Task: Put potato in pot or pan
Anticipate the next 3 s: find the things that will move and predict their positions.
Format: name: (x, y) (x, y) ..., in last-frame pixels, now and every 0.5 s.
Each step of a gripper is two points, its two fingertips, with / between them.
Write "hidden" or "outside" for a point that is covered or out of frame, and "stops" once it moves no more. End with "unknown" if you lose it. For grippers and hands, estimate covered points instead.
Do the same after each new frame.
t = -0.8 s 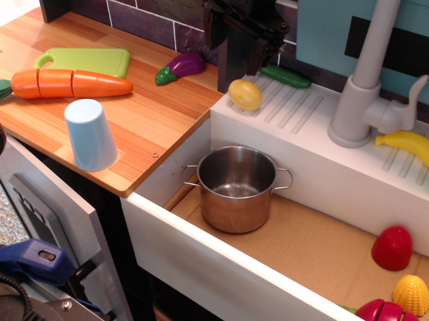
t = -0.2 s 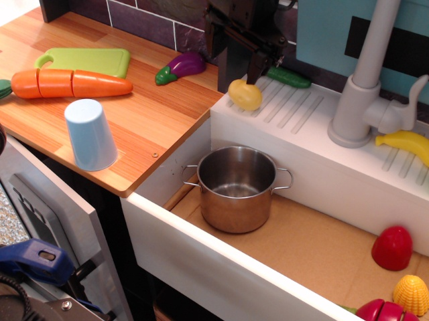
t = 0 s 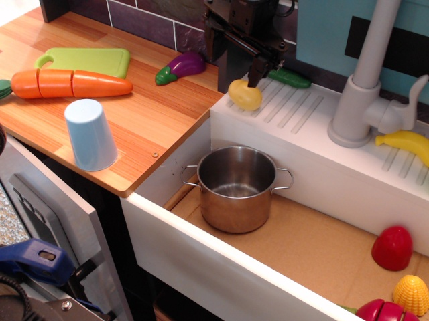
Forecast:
yellow potato: (245, 95) (245, 95) (245, 95) (245, 95) (240, 98) (242, 101) (241, 103)
black robot gripper: (212, 60)/(252, 87) (221, 69)/(263, 95) (227, 76)/(269, 102) (227, 81)/(268, 106) (221, 88)/(260, 110) (223, 88)/(260, 109) (222, 104)/(252, 120)

